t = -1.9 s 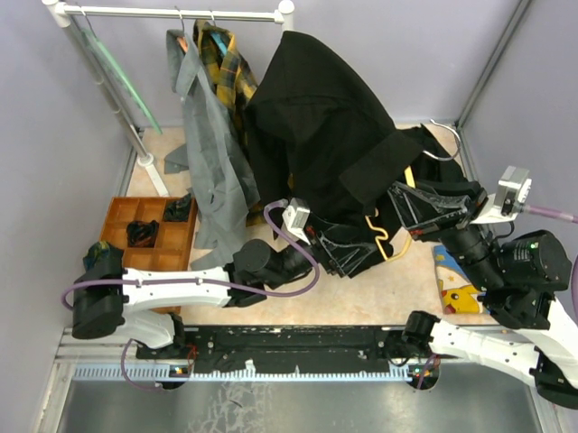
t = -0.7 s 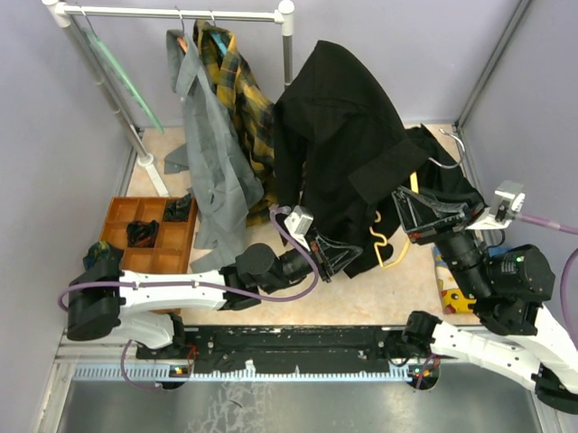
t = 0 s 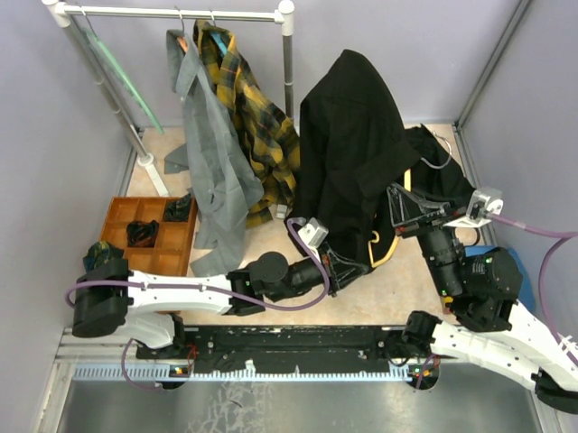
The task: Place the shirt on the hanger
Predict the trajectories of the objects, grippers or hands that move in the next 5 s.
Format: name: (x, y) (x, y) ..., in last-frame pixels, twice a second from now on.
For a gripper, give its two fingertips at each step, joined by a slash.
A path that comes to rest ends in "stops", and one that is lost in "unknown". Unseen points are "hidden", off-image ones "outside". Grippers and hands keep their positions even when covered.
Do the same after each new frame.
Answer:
black collared shirt: (354, 164) (355, 169) (353, 179) (356, 192) (361, 211) (364, 227) (361, 240) (358, 250) (352, 254) (340, 260) (347, 266)
yellow hanger: (391, 165) (392, 166) (384, 176) (379, 185) (373, 190) (368, 198) (363, 213) (358, 223) (356, 228) (346, 237) (344, 244)
robot's left gripper: (370, 269)/(370, 269) (377, 281)/(377, 281) (371, 282)/(371, 282) (360, 252)/(360, 252) (319, 227)/(323, 229) (268, 220)/(293, 238) (251, 218)/(282, 240) (253, 209)/(274, 220) (235, 210)/(235, 210) (208, 206)/(208, 206) (187, 198)/(219, 210)
robot's right gripper: (390, 177)/(392, 177) (393, 175)/(395, 175) (391, 188)/(393, 188) (378, 200)/(380, 199) (384, 193)/(386, 192) (380, 212)/(381, 210) (376, 221)/(378, 219) (373, 233)/(374, 231) (376, 238)/(378, 236) (372, 249)/(373, 247) (371, 255)/(372, 252)

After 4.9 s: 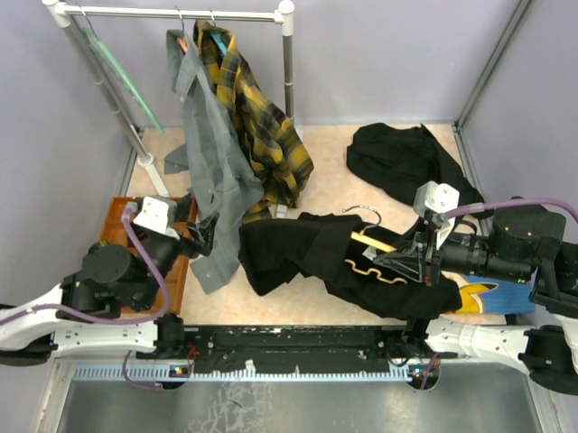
black collared shirt: (347, 265) (346, 271) (345, 274) (345, 274) (344, 275) (340, 276) (338, 275) (331, 273) (329, 270) (332, 267) (330, 264)
yellow hanger: (345, 243) (337, 254) (337, 268) (337, 270) (335, 275) (331, 277) (329, 274) (321, 260) (324, 244) (329, 235) (328, 231)
robot's left gripper: (188, 201)/(219, 212) (248, 204)/(273, 237) (310, 240)/(316, 269) (297, 266)/(297, 271) (282, 252)/(288, 282) (302, 251)/(306, 282) (309, 271)/(310, 279) (293, 262)/(294, 268) (292, 250)/(294, 255) (294, 243)/(297, 247) (295, 243)/(298, 247)
robot's right gripper: (372, 254)/(373, 251) (363, 264)/(364, 262) (361, 279)/(361, 277) (360, 279)/(360, 276) (362, 282)/(362, 280) (355, 285)/(355, 282) (352, 284)/(352, 281) (357, 276)/(359, 257) (388, 233)/(407, 217) (376, 229)/(395, 220) (369, 229)/(380, 225)

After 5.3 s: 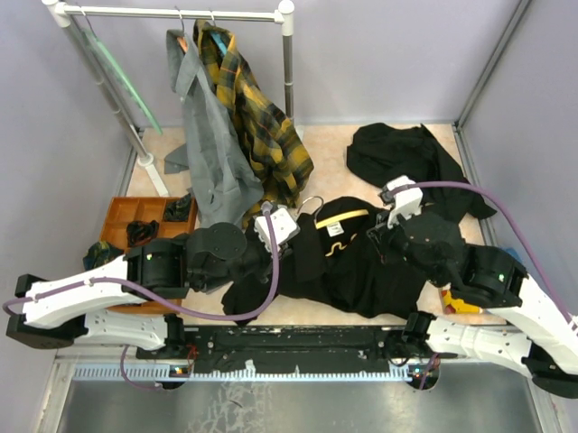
black collared shirt: (328, 263) (324, 263) (313, 265) (304, 272) (306, 276) (311, 278) (327, 275) (340, 269) (345, 266) stops
yellow hanger: (325, 230) (319, 233) (298, 240) (284, 264) (292, 279) (299, 283) (318, 264) (343, 250) (358, 248) (366, 248) (367, 246)
robot's left gripper: (292, 243)/(295, 247) (295, 248)/(297, 252) (273, 250)/(275, 254) (261, 271)/(263, 275) (273, 286)/(273, 291) (278, 288)/(278, 293) (281, 253)/(289, 281) (246, 218)/(274, 247) (231, 224)/(256, 246) (245, 237)/(250, 241) (233, 230)/(233, 230)
robot's right gripper: (368, 230)/(368, 230) (332, 245)/(332, 245) (364, 236)/(378, 215) (369, 261)/(382, 226) (354, 293)/(355, 259) (351, 298)/(350, 283) (359, 277)/(360, 275) (387, 267)/(388, 264) (397, 267)/(398, 265) (403, 266)/(403, 264) (404, 266)/(405, 263)

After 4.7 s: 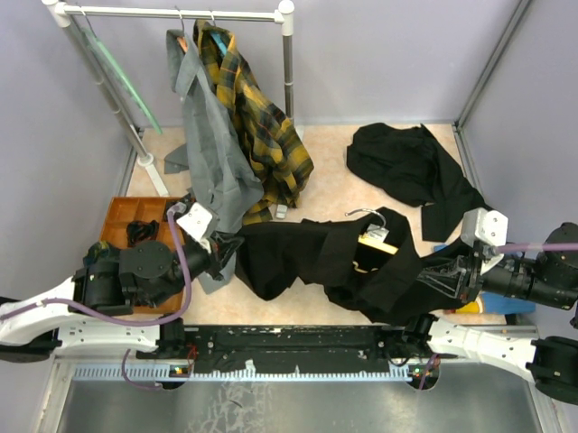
black collared shirt: (350, 265) (346, 266) (346, 268) (337, 275) (332, 277) (331, 258) (330, 231) (315, 201) (302, 200) (302, 206) (302, 214)
yellow hanger: (368, 248) (367, 244) (363, 244) (345, 260) (338, 273) (328, 240) (316, 196) (290, 144) (267, 141) (270, 152) (270, 163)
robot's left gripper: (244, 236)/(244, 236) (228, 228)/(228, 228) (222, 223)/(243, 239) (272, 229)/(285, 265) (301, 247)/(304, 281) (301, 268)/(301, 273) (278, 194)/(281, 200) (248, 147)/(252, 153) (229, 149)/(233, 154) (238, 160)/(242, 165) (237, 170)/(240, 175)
robot's right gripper: (404, 266)/(405, 263) (407, 266)/(407, 264) (406, 265)/(407, 262) (391, 278)/(392, 275) (383, 287)/(383, 285) (383, 281)/(383, 278) (410, 215)/(428, 183) (450, 203)/(479, 178) (390, 206)/(419, 192) (381, 186)/(404, 179) (404, 178)/(404, 178)

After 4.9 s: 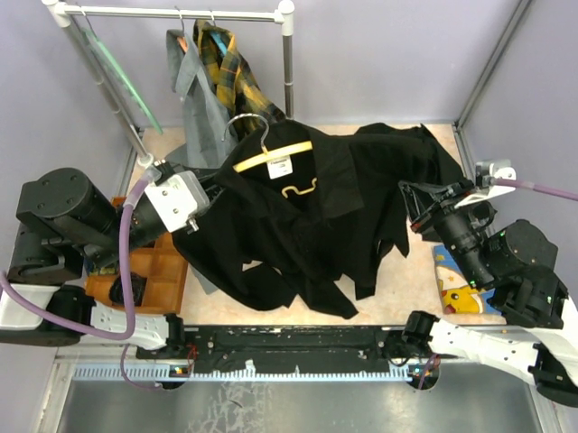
black collared shirt: (301, 214) (304, 226) (301, 245) (298, 264) (300, 278) (304, 280) (326, 269) (366, 241) (386, 222) (378, 219) (368, 228)
yellow hanger: (270, 162) (277, 179) (291, 203) (305, 228) (315, 254) (316, 259) (337, 237) (392, 181) (420, 146) (408, 146) (376, 157)
robot's left gripper: (238, 169)/(241, 174) (237, 173)/(240, 178) (241, 176)/(244, 181) (269, 224)/(270, 230) (280, 246)/(280, 252) (282, 248)/(282, 254) (268, 209)/(281, 243) (226, 157)/(267, 180) (249, 110)/(292, 122) (233, 111)/(274, 113) (230, 133)/(255, 134)
robot's right gripper: (401, 178)/(401, 178) (452, 175)/(452, 175) (439, 193)/(457, 182) (398, 241)/(410, 209) (375, 282)/(377, 253) (370, 284)/(370, 277) (375, 272)/(376, 269) (433, 227)/(435, 225) (446, 199)/(448, 199) (433, 198)/(435, 198) (403, 209)/(405, 207)

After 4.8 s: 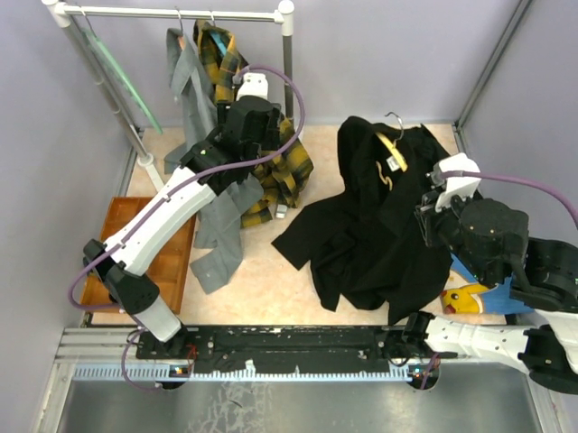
black collared shirt: (372, 226) (360, 232) (343, 220) (327, 206) (310, 194) (287, 187) (294, 179) (300, 177) (291, 178) stops
yellow hanger: (388, 153) (349, 164) (308, 136) (281, 91) (233, 67) (191, 69) (223, 45) (232, 41) (218, 49) stops
grey shirt: (213, 165) (208, 163) (207, 163) (207, 163) (207, 163) (188, 164) stops
yellow plaid shirt: (255, 126) (247, 122) (246, 122) (243, 123) (236, 124) (206, 124) (210, 123) stops
green hanger: (118, 73) (118, 73) (118, 73) (120, 73) (118, 74) (113, 75) (120, 74) (112, 76) (114, 75) (110, 77) (106, 79)
robot's left gripper: (234, 126)/(267, 128) (202, 127)/(219, 128) (192, 131)/(209, 133) (191, 130)/(211, 134) (181, 130)/(214, 136) (158, 141)/(194, 146) (161, 145)/(196, 150) (158, 155)/(194, 158) (155, 160)/(191, 163) (182, 190)/(216, 197) (196, 206)/(226, 212)
robot's right gripper: (414, 204)/(417, 203) (383, 212)/(385, 210) (341, 181)/(343, 180) (309, 140)/(311, 139) (256, 108)/(258, 107) (209, 111)/(210, 109) (242, 85)/(244, 84) (248, 78)/(251, 78) (222, 90)/(235, 84) (296, 152)/(326, 130) (336, 225)/(363, 217)

